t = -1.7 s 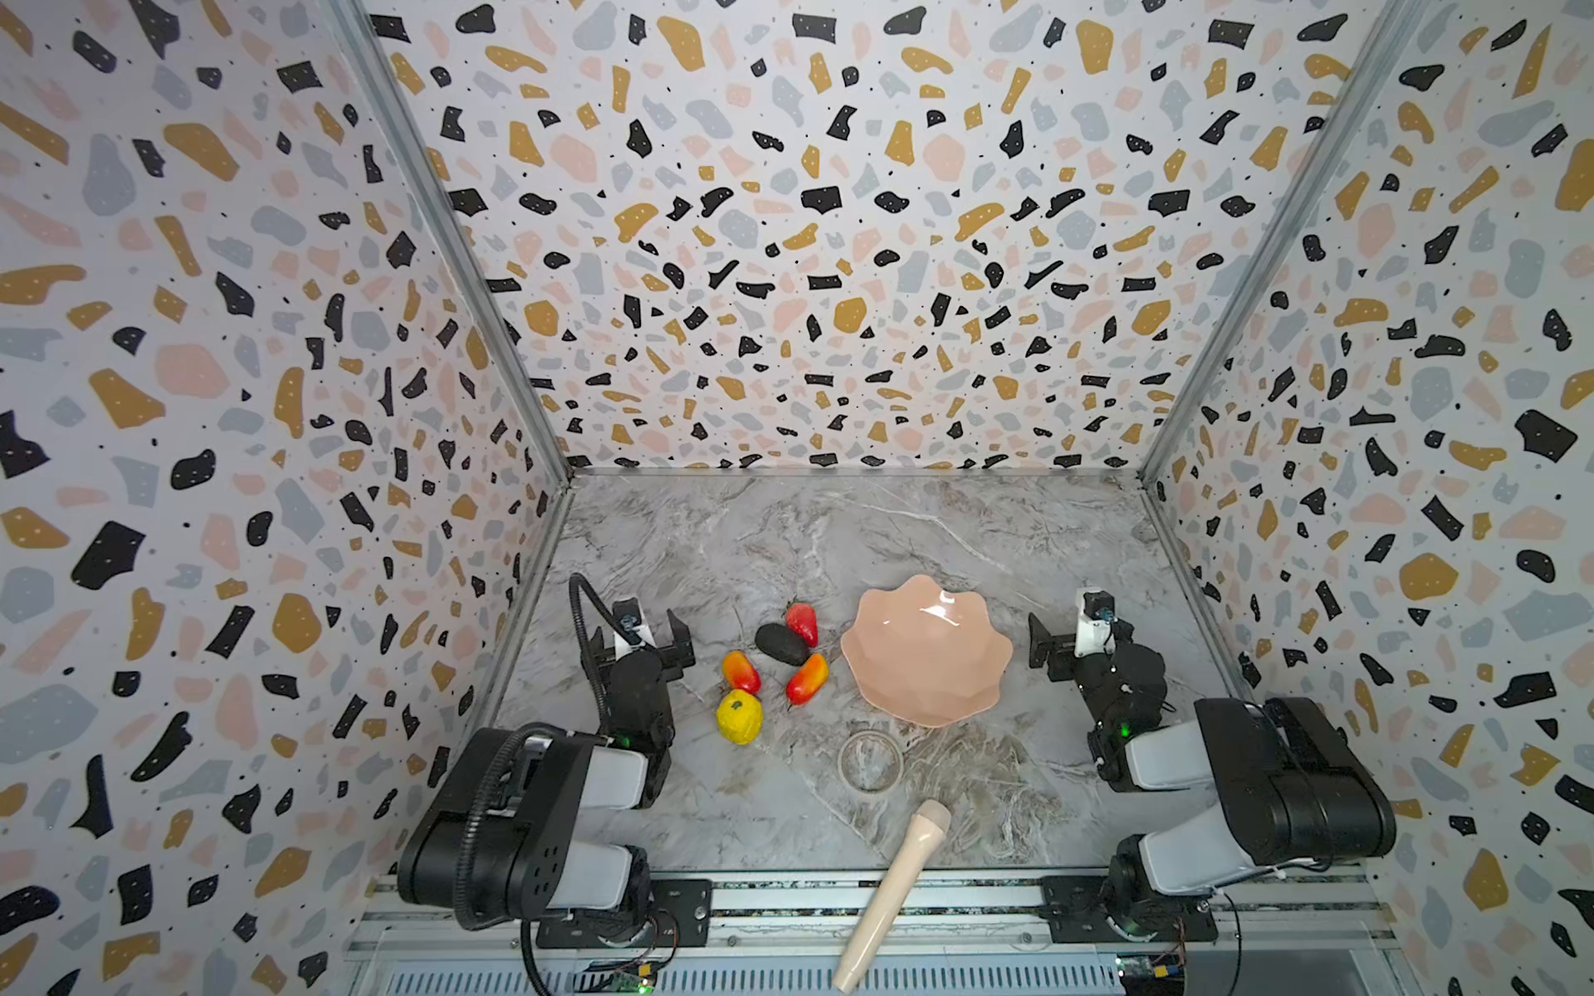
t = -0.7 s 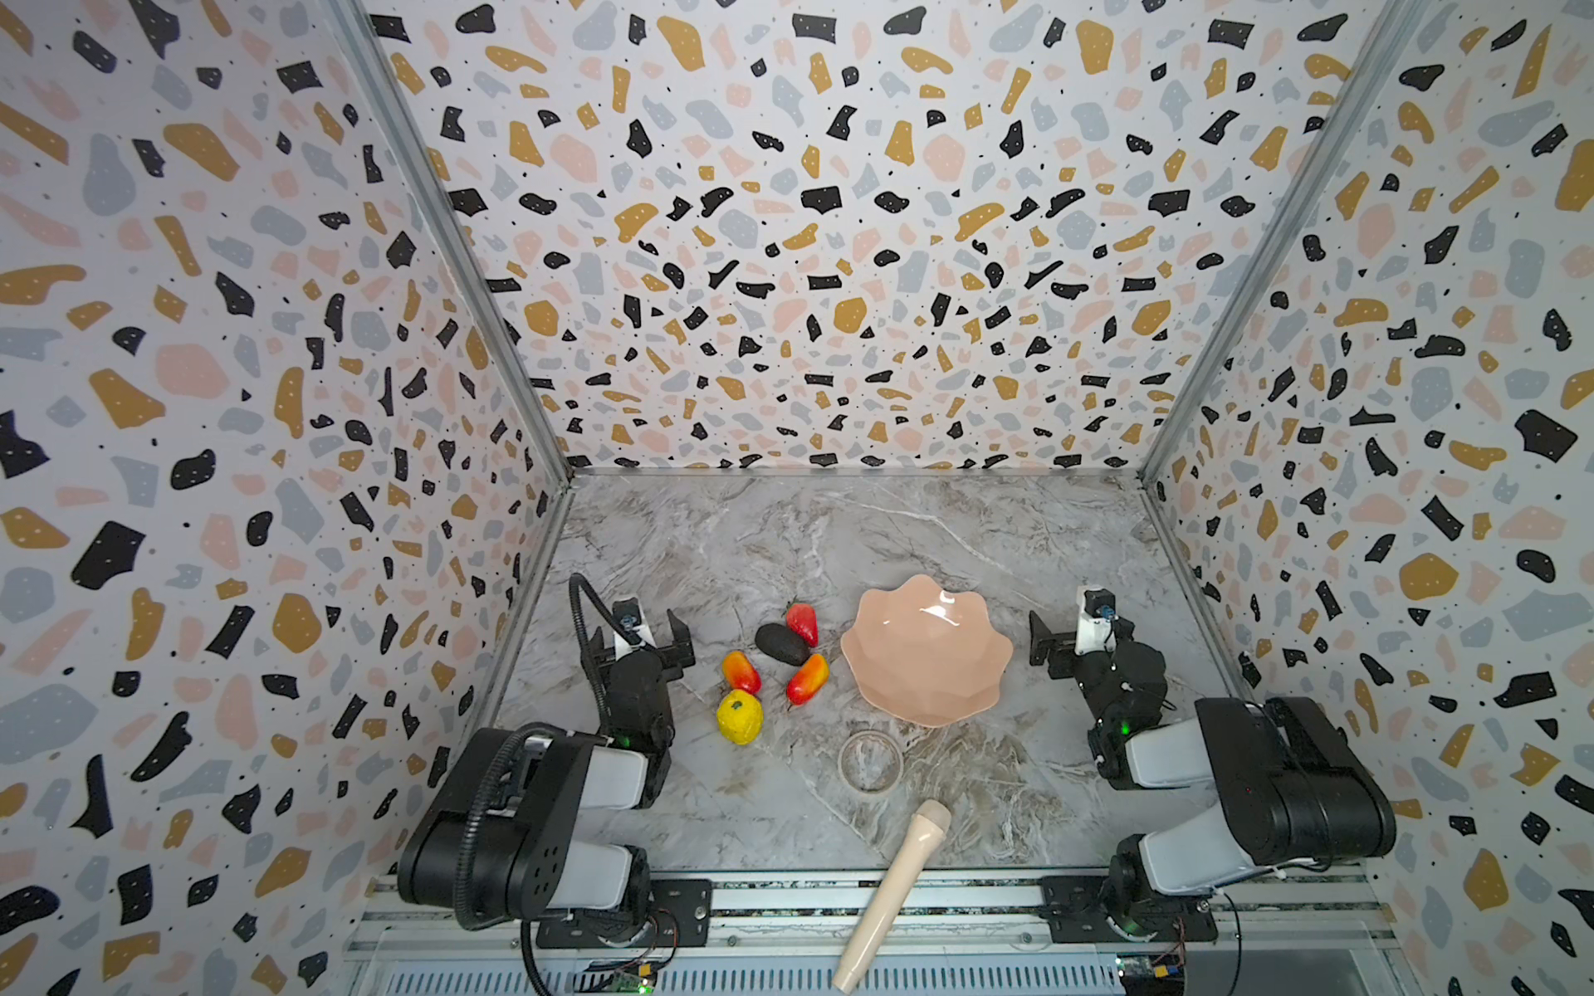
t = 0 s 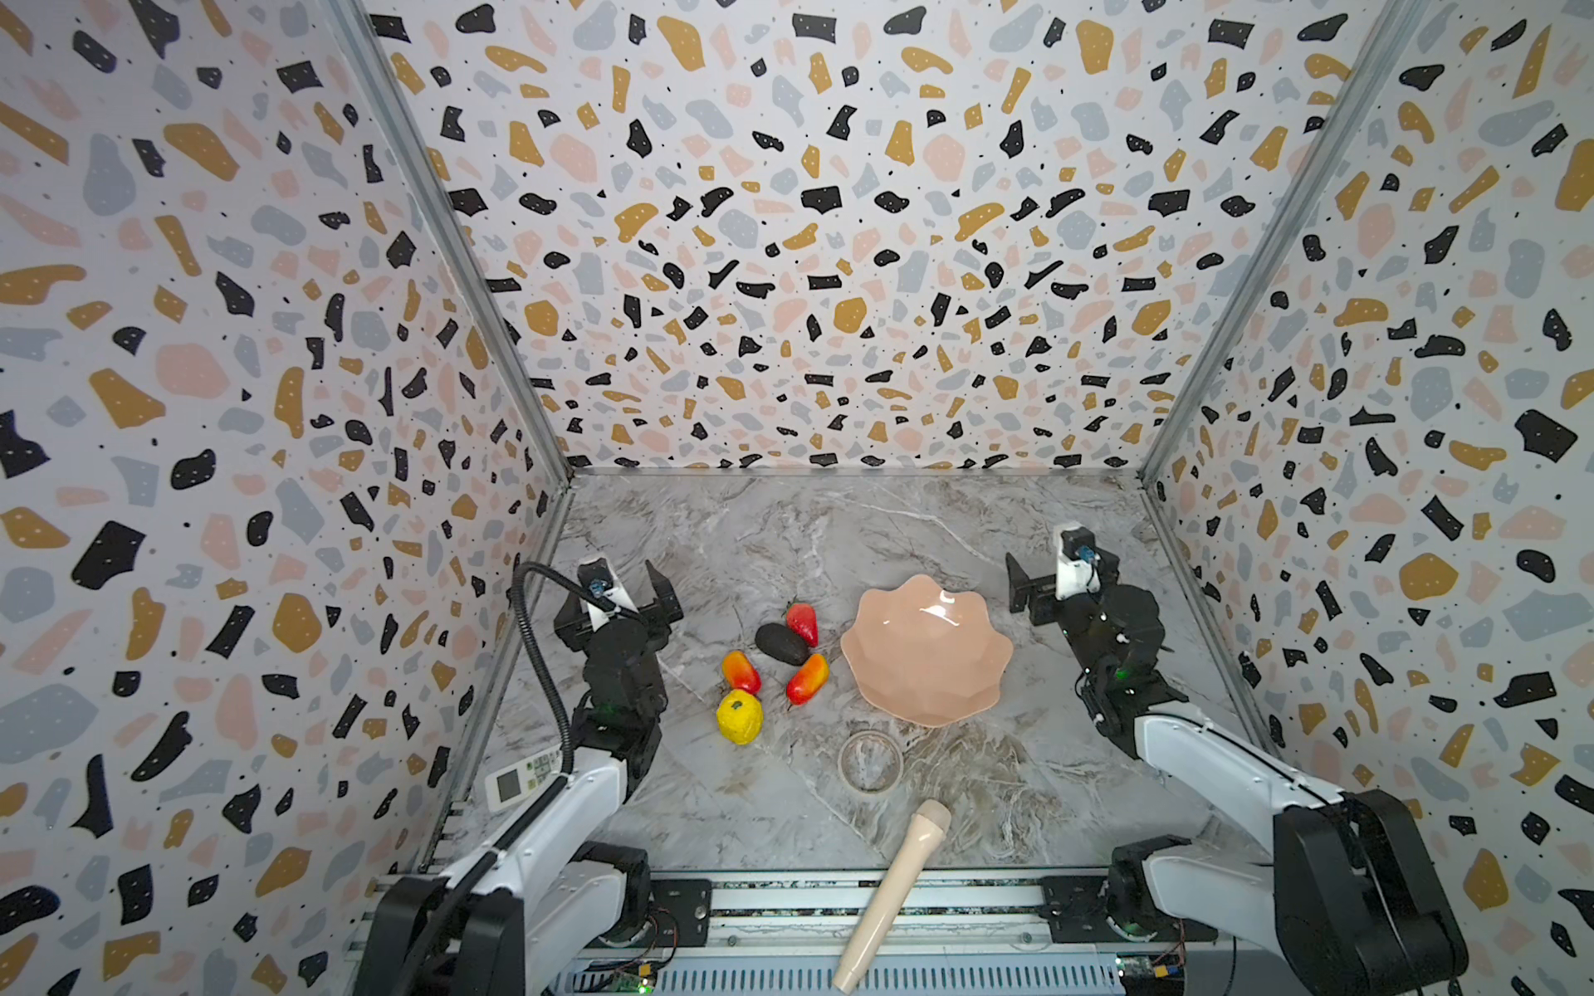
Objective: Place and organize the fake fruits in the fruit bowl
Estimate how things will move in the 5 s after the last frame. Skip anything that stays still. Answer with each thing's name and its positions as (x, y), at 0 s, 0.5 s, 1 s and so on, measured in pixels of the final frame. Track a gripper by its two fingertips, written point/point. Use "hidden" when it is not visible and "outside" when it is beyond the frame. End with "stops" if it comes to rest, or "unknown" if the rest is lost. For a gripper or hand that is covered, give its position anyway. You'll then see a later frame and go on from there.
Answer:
red strawberry: (800, 620) (800, 620) (800, 620) (805, 622) (813, 625) (819, 604) (847, 575) (929, 636) (928, 649) stops
left gripper: (570, 583)/(647, 560) (640, 590)/(679, 560) (710, 598)/(710, 560) (722, 606)/(722, 568) (726, 611)/(726, 573) stops
right gripper: (1009, 553)/(1079, 560) (897, 580)/(948, 576) (785, 608)/(817, 593) (786, 619)/(821, 608) (790, 626)/(824, 615) (801, 608)/(830, 594) (831, 582)/(859, 565) (911, 638)/(939, 623) (901, 645)/(939, 629) (879, 632)/(930, 613) (830, 645)/(875, 615)

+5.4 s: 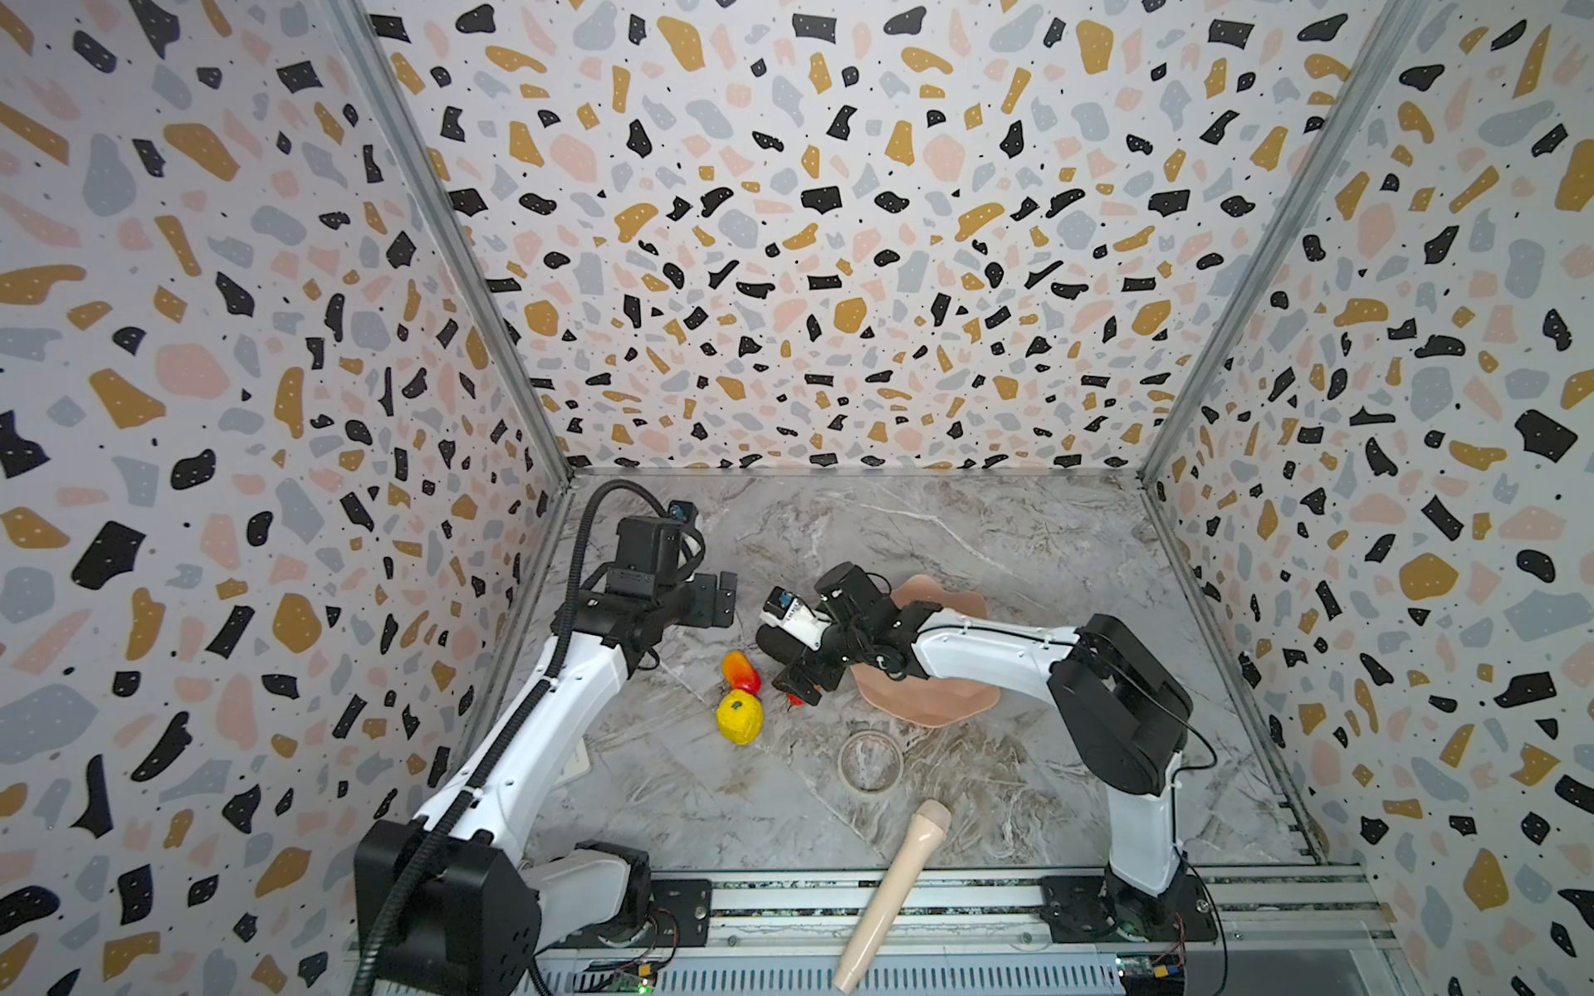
dark avocado: (782, 642) (782, 647) (790, 642) (889, 576) (956, 601) (957, 608) (958, 631) (948, 638) stops
right gripper: (775, 685)/(802, 640) (765, 662)/(794, 635) (772, 652)/(800, 632) (874, 586)/(901, 567) (941, 608)/(969, 593) (942, 615)/(969, 600) (943, 636)/(970, 621) (933, 643)/(962, 628) (927, 647)/(956, 632) stops

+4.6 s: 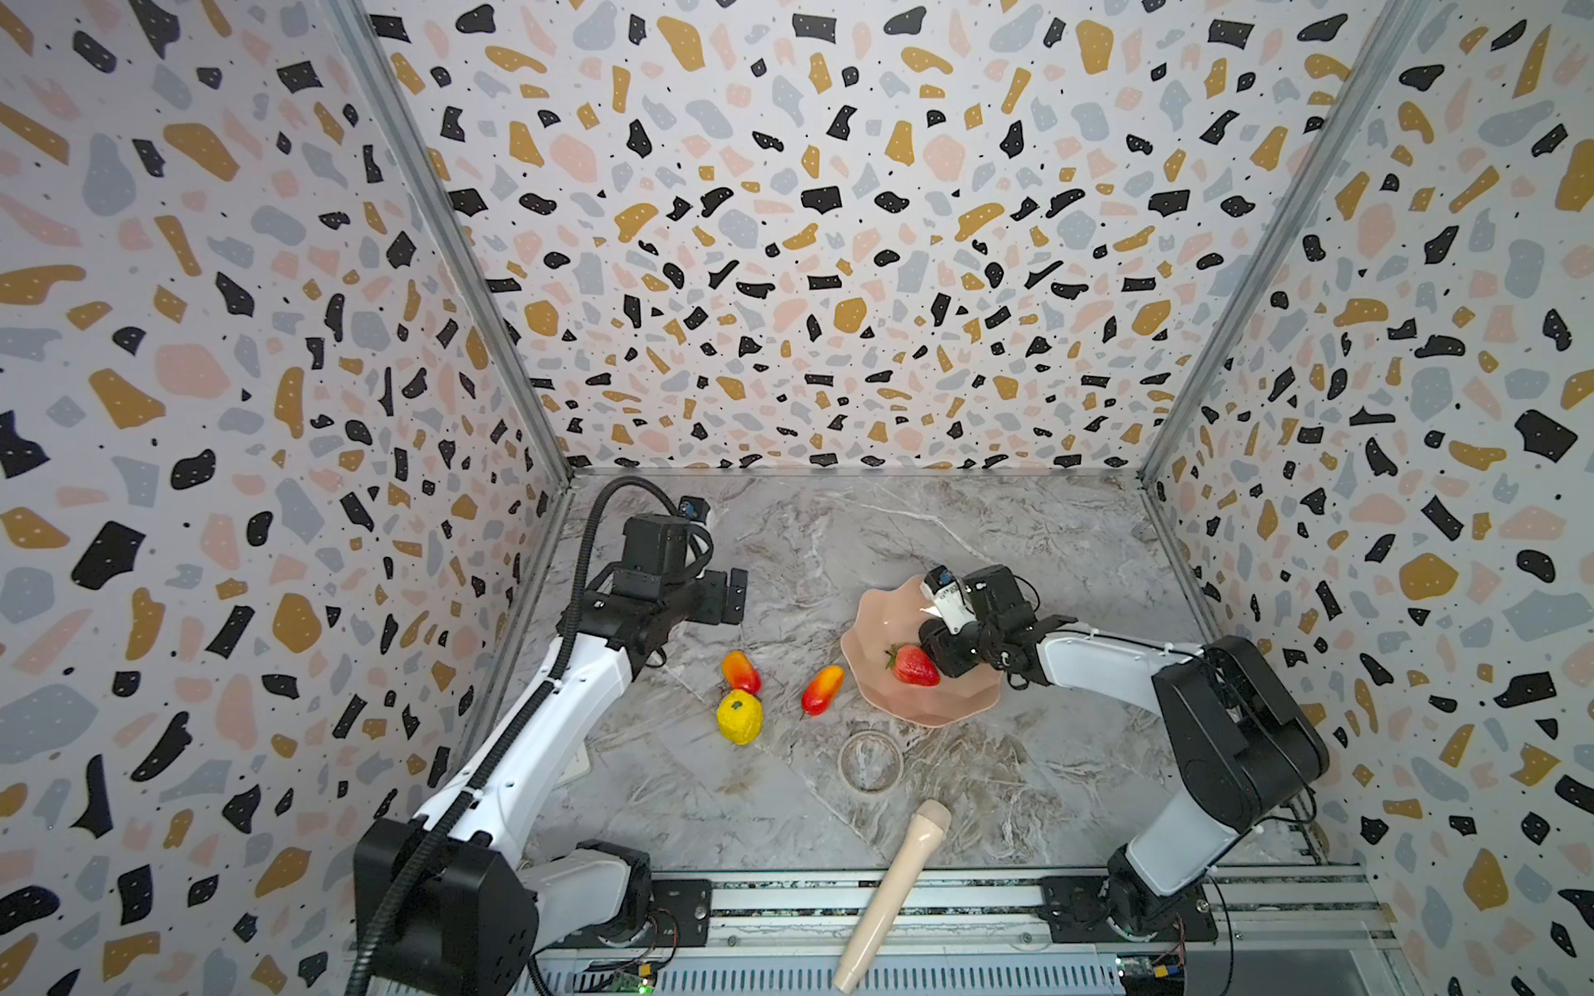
red-orange mango: (822, 687) (822, 687) (822, 687) hidden hidden hidden hidden (855, 621) (886, 644) (884, 653) (882, 662)
right gripper: (924, 647)/(959, 632) (917, 639)/(962, 624) (851, 651)/(895, 626) (800, 694)/(830, 652) (798, 720)/(817, 671) (805, 714)/(819, 676) (819, 672)/(837, 642) (840, 636)/(863, 612) (865, 649)/(891, 628) (831, 646)/(862, 617) (797, 643)/(834, 606)

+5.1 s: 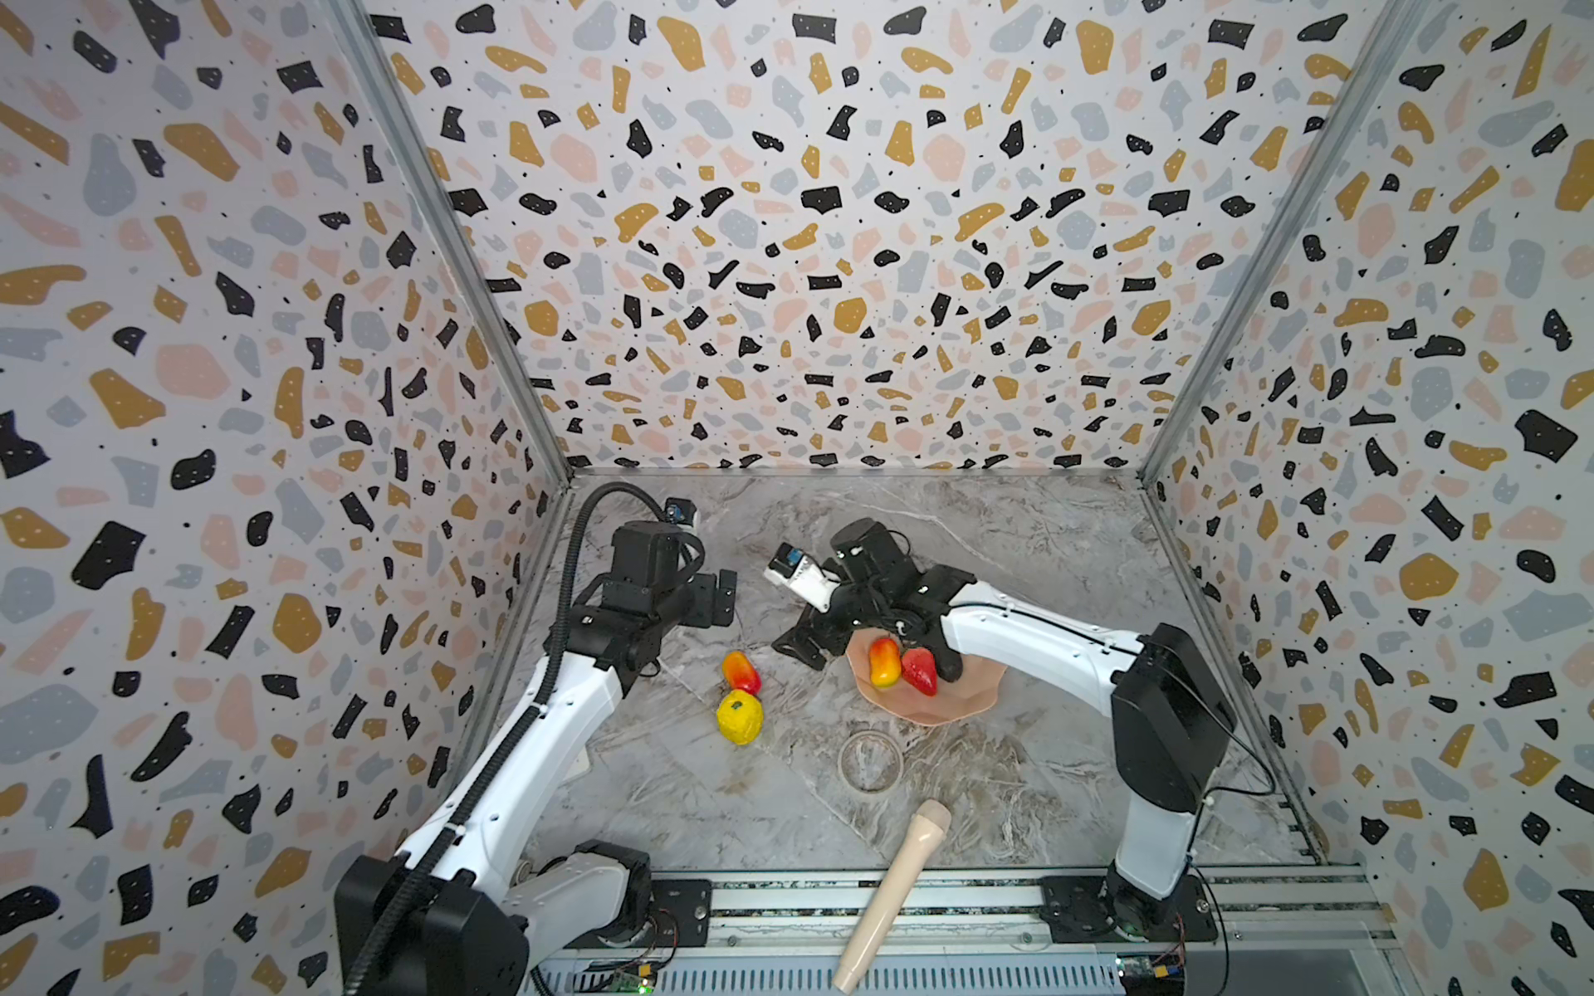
yellow lemon: (740, 717) (740, 717) (737, 712) (733, 708) (794, 639) (845, 609) (879, 615) (907, 620) hidden hidden (907, 620)
right gripper: (772, 647)/(809, 610) (725, 747)/(745, 690) (730, 732)/(745, 687) (732, 728)/(745, 687) (790, 661)/(809, 624) (838, 629)/(862, 596) (868, 631)/(897, 601) (881, 636)/(913, 608) (825, 656)/(856, 620) (782, 672)/(807, 630) (761, 679)/(778, 638)

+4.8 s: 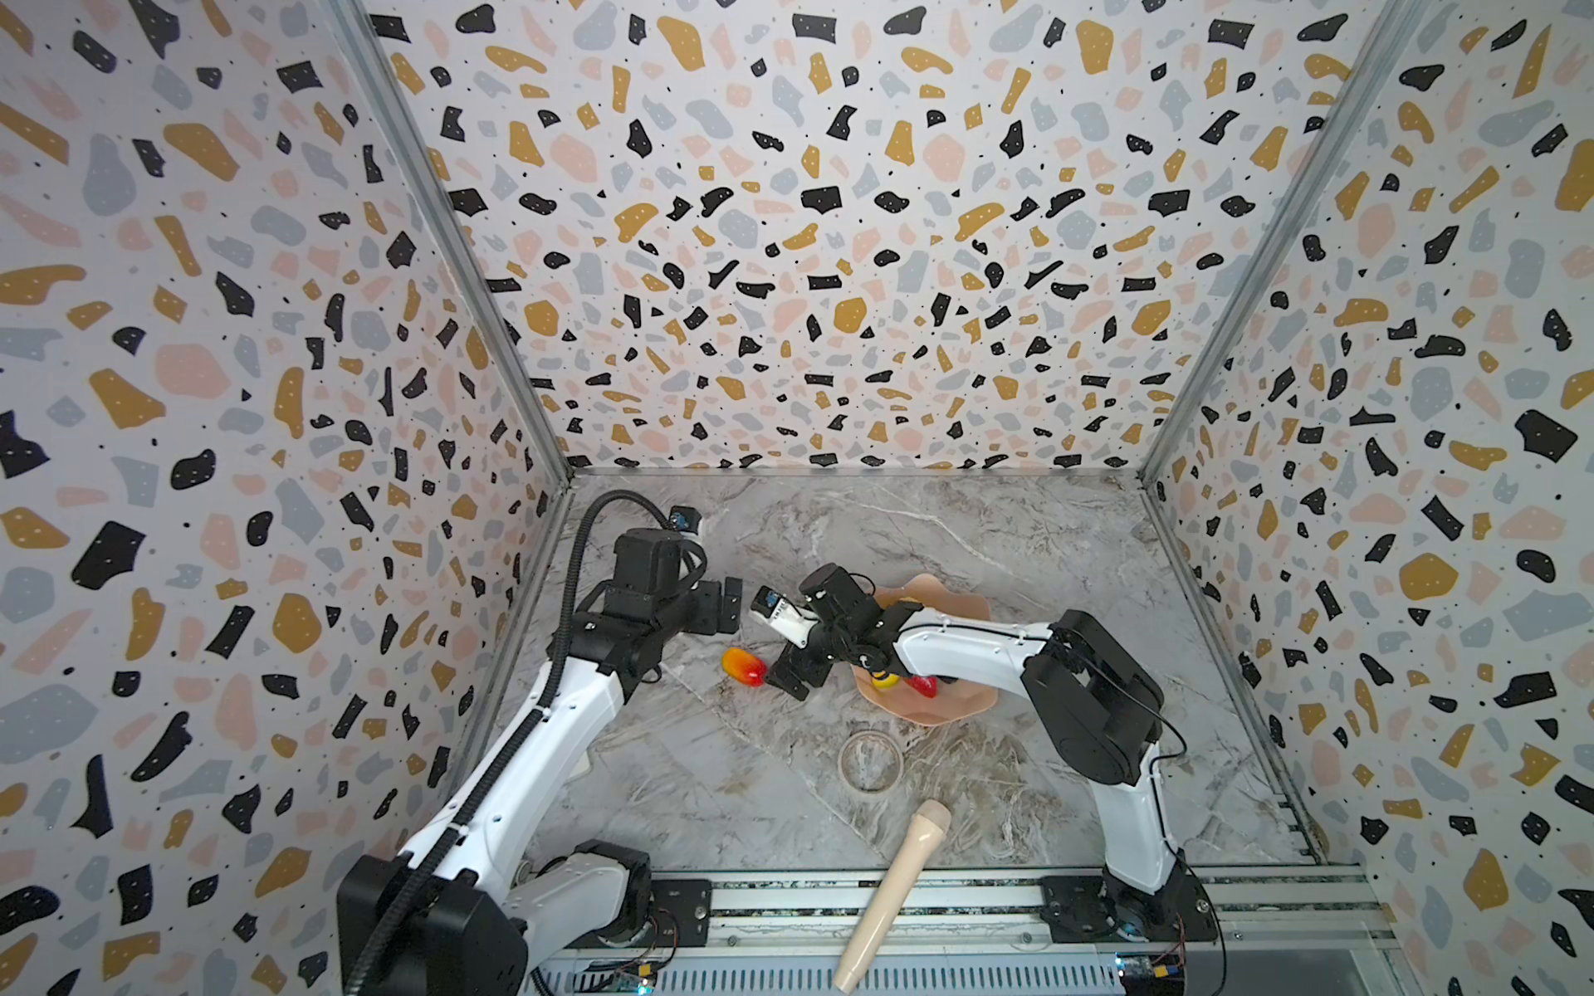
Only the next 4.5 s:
red-orange mango: (745, 665) (745, 665) (758, 655) (842, 615) (962, 606) (968, 622) (973, 639) stops
left gripper: (735, 622)/(737, 583) (735, 622)/(737, 583) (735, 622)/(738, 582) (738, 622)/(740, 580) (740, 622)/(742, 580) (741, 621)/(743, 580) (742, 620)/(745, 580) (700, 613)/(725, 580) (647, 603)/(700, 580) (615, 598)/(685, 580)
right gripper: (767, 680)/(785, 635) (752, 678)/(769, 643) (753, 669)/(771, 641) (833, 631)/(857, 606) (949, 619)/(978, 603) (948, 627)/(986, 615) (947, 636)/(995, 627) (984, 622)/(1039, 620) (1031, 602)/(1093, 608) (1059, 590)/(1126, 600)

